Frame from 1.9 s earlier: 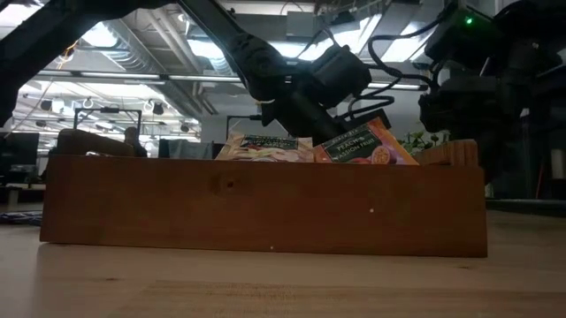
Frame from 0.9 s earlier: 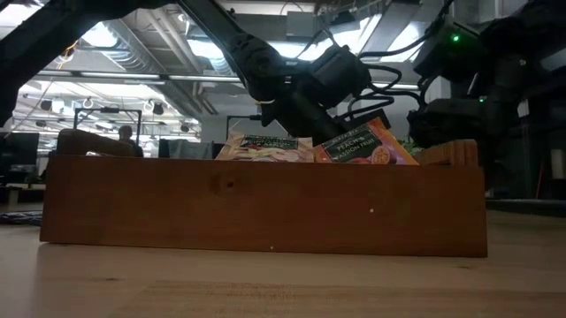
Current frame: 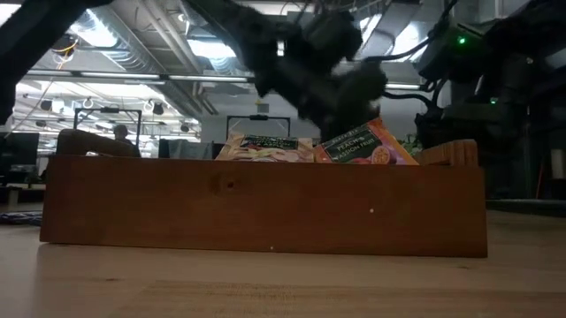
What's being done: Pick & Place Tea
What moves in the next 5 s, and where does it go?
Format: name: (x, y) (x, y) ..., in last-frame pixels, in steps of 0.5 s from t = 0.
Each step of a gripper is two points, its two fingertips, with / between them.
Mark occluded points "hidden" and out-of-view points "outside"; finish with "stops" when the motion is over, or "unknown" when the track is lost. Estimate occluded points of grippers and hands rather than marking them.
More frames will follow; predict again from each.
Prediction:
red-orange tea packet: hidden (430, 152) (415, 130) (406, 116) (404, 118) (402, 120) (398, 116) (387, 105) (382, 99) (381, 96) (377, 89)
robot's left gripper: (400, 171)/(400, 171) (371, 116)/(371, 115) (362, 111)/(363, 109) (357, 120)/(363, 104) (369, 101)/(375, 77) (369, 101)/(376, 78) (369, 102)/(376, 78) (361, 116)/(370, 96) (362, 113)/(367, 101) (369, 95)/(369, 94) (360, 60)/(360, 60)
robot's right gripper: (463, 219)/(463, 219) (462, 181)/(462, 181) (427, 132)/(427, 132) (424, 128)/(424, 128) (423, 129)/(423, 129) (420, 132)/(420, 132) (416, 127)/(416, 127) (400, 109)/(400, 109) (398, 106)/(398, 106) (399, 106)/(398, 108) (435, 97)/(417, 113)

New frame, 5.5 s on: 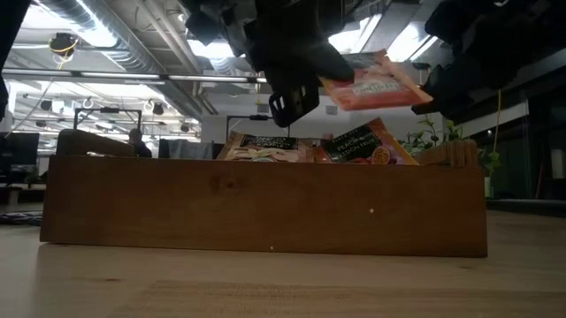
red-orange tea packet: (373, 82) (359, 123) (363, 129) (380, 183) (380, 183) (380, 183) (380, 183) (380, 183) (380, 183) (382, 181) (377, 190)
orange peach passion fruit tea packet: (373, 163) (373, 163) (373, 169) (373, 172) (373, 172) (373, 172) (373, 170) (372, 172) (372, 173) (368, 174) (365, 165)
robot's left gripper: (347, 80)/(347, 79) (338, 118)/(339, 117) (341, 125)/(343, 121) (339, 130)/(346, 118) (337, 137)/(341, 124) (338, 153)/(340, 143) (345, 151)/(346, 143) (335, 74)/(335, 66) (292, 39)/(291, 30) (285, 47)/(284, 37) (286, 46)/(285, 37)
robot's right gripper: (432, 94)/(416, 112) (421, 107)/(408, 123) (421, 106)/(407, 122) (421, 106)/(407, 122) (421, 106)/(407, 122) (418, 105)/(405, 121) (415, 101)/(403, 118) (404, 121)/(389, 143) (378, 125)/(367, 149) (374, 141)/(373, 144) (365, 138)/(365, 139)

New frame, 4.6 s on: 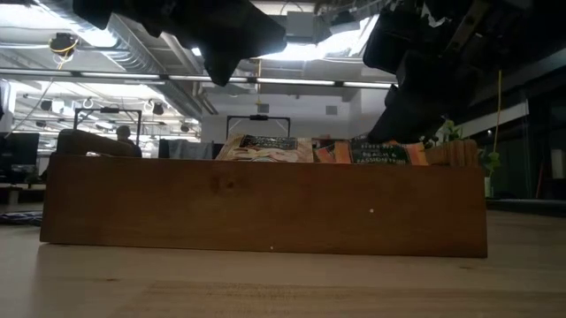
red-orange tea packet: (383, 180) (375, 193) (377, 186) (380, 187) (378, 190) stops
orange peach passion fruit tea packet: (367, 174) (364, 163) (366, 158) (371, 167) (366, 170) stops
robot's right gripper: (374, 142)/(373, 143) (364, 135)/(364, 135) (370, 130)/(370, 131) (381, 131)/(381, 131) (376, 124)/(376, 126) (381, 129)/(381, 137) (392, 140)/(383, 149) (384, 125)/(371, 143) (377, 146)/(371, 154) (374, 149)/(373, 150) (376, 145)/(376, 145)

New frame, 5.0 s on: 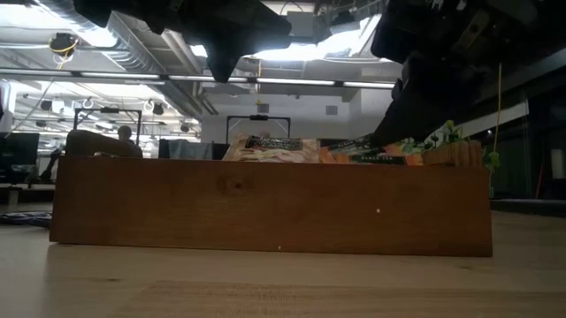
wooden tea box: (272, 199) (272, 199) (272, 199) (272, 199) (272, 199) (272, 199) (272, 199) (272, 199) (275, 199) (291, 200) (294, 200)
red-orange tea packet: (379, 192) (383, 186) (383, 185) (379, 192) (379, 192) (379, 192) (379, 192) (379, 192) (381, 192) (394, 192) (398, 189)
orange peach passion fruit tea packet: (367, 173) (371, 174) (372, 174) (367, 173) (367, 174) (367, 175) (367, 176) (367, 174) (371, 164) (380, 168) (396, 158)
beige tea packet: (272, 170) (272, 170) (272, 170) (272, 170) (272, 170) (272, 170) (272, 170) (272, 170) (274, 170) (282, 170) (285, 170)
robot's right gripper: (376, 145)/(376, 145) (379, 140)/(379, 140) (391, 146)/(391, 150) (399, 136)/(392, 146) (393, 130)/(377, 143) (384, 111)/(366, 128) (374, 152)/(358, 163) (368, 154)/(367, 155) (369, 136)/(369, 136) (380, 145)/(380, 146) (397, 132)/(397, 132)

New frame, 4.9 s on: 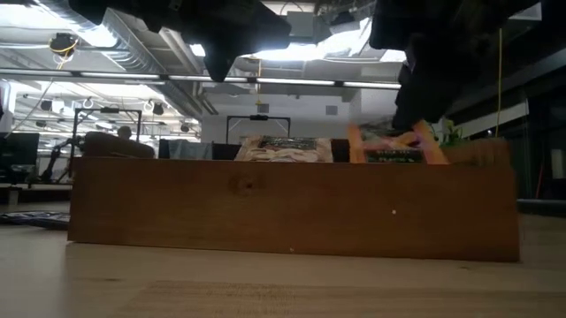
wooden tea box: (293, 200) (300, 201) (300, 201) (300, 201) (300, 201) (300, 201) (303, 202) (308, 203) stops
red-orange tea packet: (397, 188) (400, 193) (400, 193) (400, 193) (400, 193) (400, 193) (403, 193) (407, 193) (409, 192) (409, 190) (409, 187)
orange peach passion fruit tea packet: (395, 158) (398, 158) (391, 167) (389, 169) (389, 169) (389, 169) (389, 168) (390, 165) hidden hidden hidden
robot's right gripper: (397, 130)/(397, 130) (402, 135)/(401, 137) (408, 129)/(403, 143) (399, 112)/(385, 127) (383, 137)/(371, 151) (387, 136)/(378, 148) (384, 142)/(384, 143) (389, 141)/(389, 141) (397, 140)/(397, 140) (405, 143)/(405, 143) (416, 138)/(414, 143)

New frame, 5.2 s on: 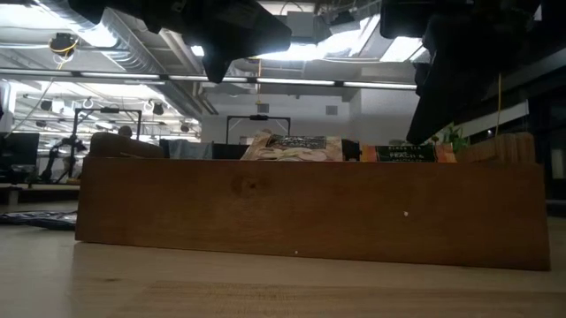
wooden tea box: (310, 203) (310, 203) (310, 203) (310, 203) (300, 201) (290, 200) (279, 198) (285, 198) (411, 201) (438, 201) (438, 201)
red-orange tea packet: (409, 186) (409, 186) (409, 186) (409, 186) (397, 189) (385, 192) (372, 194) (374, 194) (462, 199) (482, 200) (482, 200)
beige tea packet: (292, 170) (292, 170) (292, 170) (292, 170) (290, 170) (289, 171) (287, 171) (291, 171) (388, 173) (410, 174) (410, 174)
robot's left gripper: (290, 46)/(291, 37) (289, 39)/(289, 29) (275, 55)/(273, 45) (263, 78)/(261, 69) (264, 80)/(263, 72) (224, 102)/(221, 93) (112, 89)/(111, 88) (117, 193)/(116, 193) (230, 165)/(230, 165) (270, 130)/(270, 130) (282, 150)/(282, 150)
robot's right gripper: (417, 136)/(414, 146) (421, 84)/(401, 100) outside/(525, 11) outside (517, 192)/(515, 193) (465, 215)/(464, 215) (470, 120)/(468, 121) (435, 84)/(435, 85) (407, 85)/(407, 86) (373, 88)/(373, 88) (344, 129)/(349, 131)

